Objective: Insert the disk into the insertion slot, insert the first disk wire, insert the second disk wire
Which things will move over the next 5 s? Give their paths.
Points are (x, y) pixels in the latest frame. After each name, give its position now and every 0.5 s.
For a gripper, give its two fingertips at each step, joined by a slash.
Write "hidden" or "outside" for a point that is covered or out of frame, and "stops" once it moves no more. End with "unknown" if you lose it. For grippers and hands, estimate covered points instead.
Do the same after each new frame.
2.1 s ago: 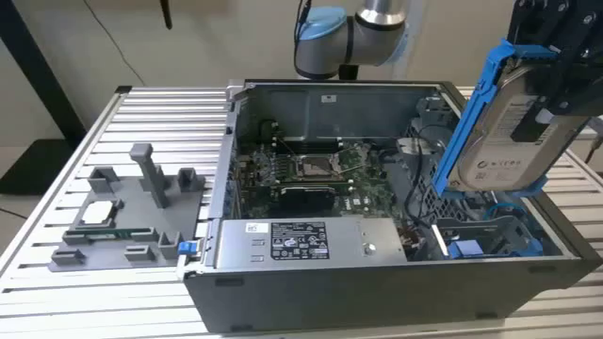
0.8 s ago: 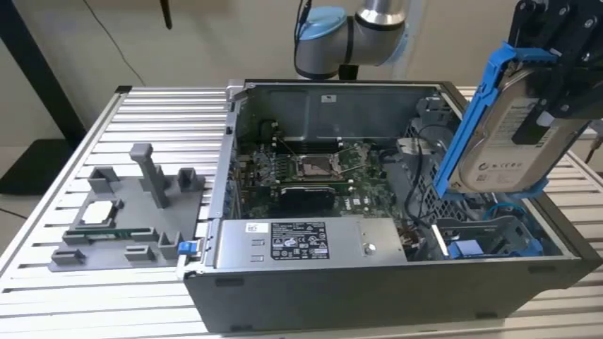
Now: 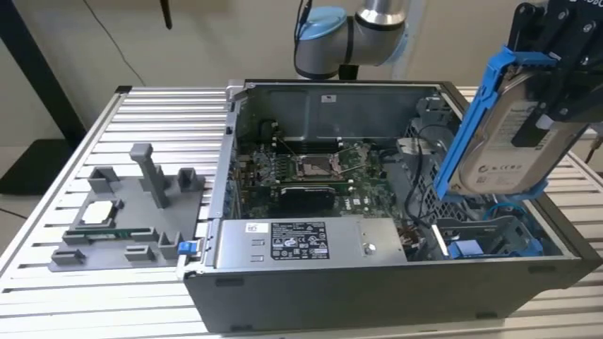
hard drive in blue caddy: (517, 129) (517, 131) (517, 133) (517, 134) (517, 136) (517, 137) (516, 139) (516, 140) (516, 141) (518, 145) (520, 148)
gripper: (515, 134)/(515, 134) (515, 137)/(515, 137) (515, 139)/(515, 139) (515, 140)/(515, 140) (515, 141)/(515, 141) (515, 142)/(515, 142) (514, 144)/(514, 144) (514, 144)/(514, 144) (513, 145)/(513, 145) (516, 149)/(516, 149) (518, 152)/(518, 152)

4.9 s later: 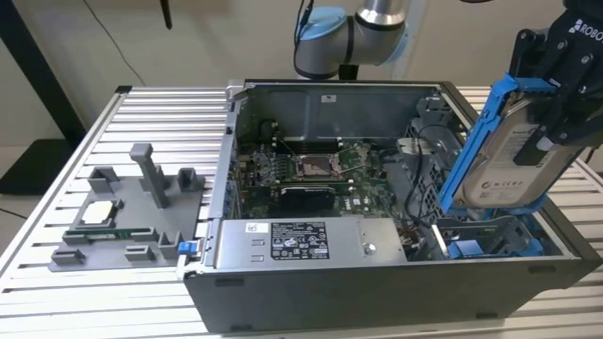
hard drive in blue caddy: (520, 148) (520, 150) (520, 151) (520, 152) (519, 153) (525, 160) (527, 164) (526, 169) (524, 177) (521, 182) (517, 186)
gripper: (517, 152)/(517, 152) (518, 153)/(518, 153) (517, 154)/(517, 154) (517, 155)/(517, 155) (518, 158)/(518, 158) (523, 162)/(523, 162) (524, 165)/(524, 165) (523, 169)/(523, 169) (523, 177)/(523, 177) (518, 183)/(518, 183) (514, 185)/(514, 185)

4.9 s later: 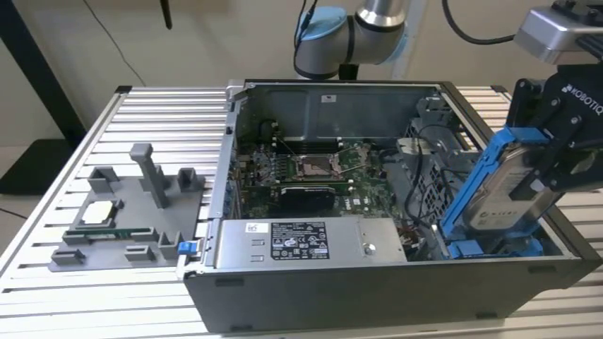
hard drive in blue caddy: (517, 186) (514, 187) (512, 189) (509, 191) (506, 195) (503, 199) (500, 204) (499, 204) (474, 242) (464, 257) (464, 257)
gripper: (515, 185)/(515, 185) (512, 186)/(512, 186) (509, 188)/(509, 188) (505, 191)/(505, 191) (502, 196)/(502, 196) (499, 201)/(499, 201) (497, 204)/(497, 204) (497, 204)/(497, 204) (485, 170)/(525, 228) (487, 166)/(528, 224) (492, 157)/(536, 215)

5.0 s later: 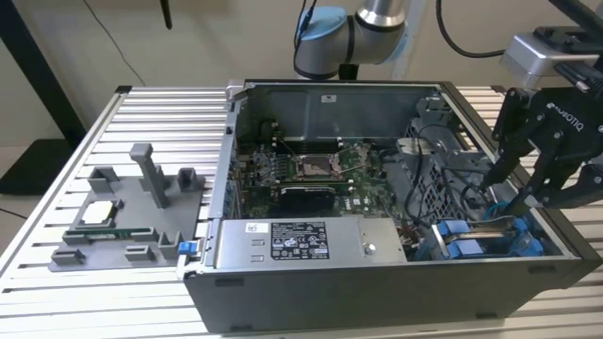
gripper: (492, 157)/(536, 215) (492, 155)/(535, 212) (489, 151)/(531, 206) (488, 148)/(528, 202) (484, 147)/(523, 201) stops

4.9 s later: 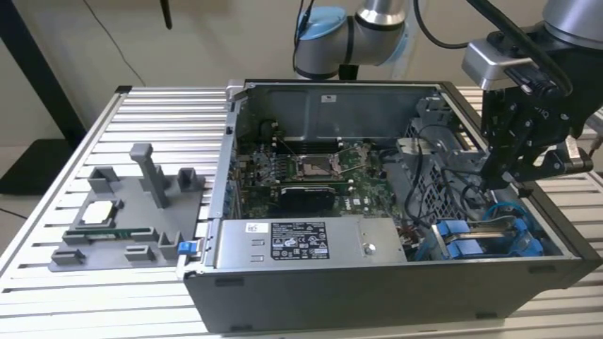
gripper: (480, 147)/(521, 199) (480, 147)/(521, 199) (494, 178)/(494, 178) (494, 178)/(494, 178) (494, 178)/(494, 178) (494, 178)/(494, 178) (494, 181)/(494, 181) (494, 184)/(494, 184) stops

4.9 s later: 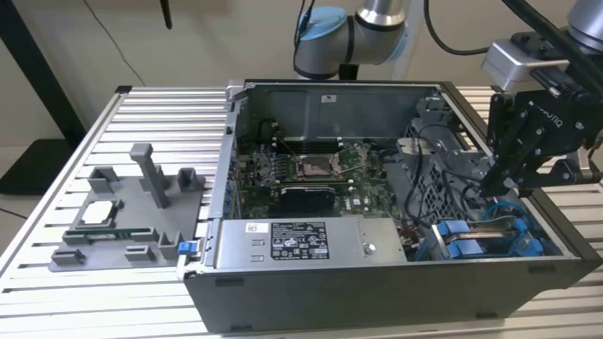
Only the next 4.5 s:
gripper: (495, 186)/(495, 186) (493, 187)/(493, 187) (492, 189)/(492, 189) (490, 191)/(490, 191) (487, 193)/(487, 193) (487, 194)/(487, 194) (488, 196)/(488, 196) (492, 198)/(492, 198) (496, 200)/(496, 200) (497, 200)/(497, 200)

